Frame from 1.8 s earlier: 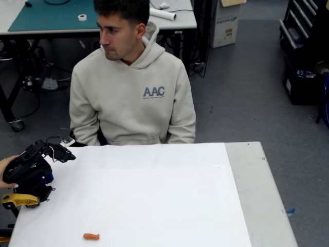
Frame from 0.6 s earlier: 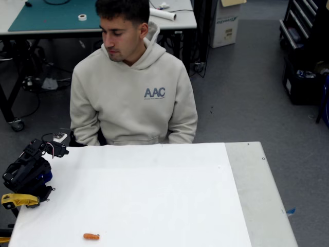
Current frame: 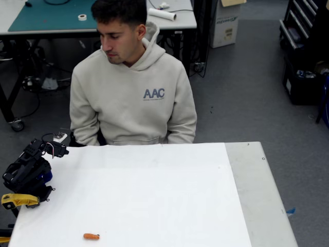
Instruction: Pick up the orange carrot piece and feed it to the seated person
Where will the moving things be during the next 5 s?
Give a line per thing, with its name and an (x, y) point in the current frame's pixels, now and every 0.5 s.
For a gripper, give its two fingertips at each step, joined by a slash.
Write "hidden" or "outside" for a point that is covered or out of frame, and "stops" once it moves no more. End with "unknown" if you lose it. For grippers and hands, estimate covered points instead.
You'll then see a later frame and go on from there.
gripper: (69, 153)/(69, 153) (69, 153)/(69, 153) (69, 153)/(69, 153) (69, 153)/(69, 153) (83, 146)/(83, 146) (96, 158)/(96, 158) (107, 172)/(107, 172) (105, 196)/(105, 196) (94, 219)/(94, 219) (88, 228)/(88, 229) (89, 229)/(86, 233)

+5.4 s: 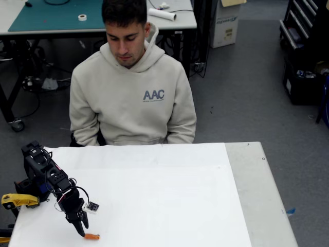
orange carrot piece: (91, 237) (91, 237) (91, 237) (91, 237) (91, 237) (92, 236) (95, 235) (98, 234) (126, 200) (138, 134) (134, 108)
gripper: (89, 228)/(85, 236) (92, 228)/(88, 236) (91, 229)/(87, 237) (89, 232)/(85, 239) (90, 231)/(86, 239) (90, 231)/(87, 238) (90, 231)/(89, 234) (94, 232)/(93, 235) (122, 206)/(121, 209) (140, 137)/(140, 137) (131, 100)/(131, 97)

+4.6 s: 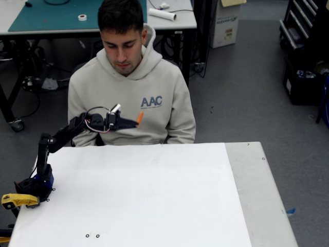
orange carrot piece: (139, 119) (133, 105) (127, 91) (120, 77) (121, 77) (121, 77) (122, 75) (122, 73) stops
gripper: (139, 126)/(139, 125) (128, 95)/(128, 93) (126, 84)/(126, 81) (125, 81)/(124, 78) (125, 81)/(125, 79) (125, 81)/(124, 79) (127, 83)/(125, 77) (131, 89)/(131, 88) (130, 87)/(130, 87) (120, 87)/(120, 87) (109, 99)/(109, 99)

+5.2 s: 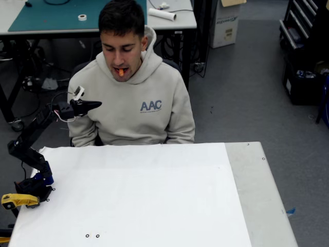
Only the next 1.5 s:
gripper: (101, 104)/(101, 104) (90, 131)/(90, 131) (86, 152)/(86, 152) (82, 158)/(82, 158)

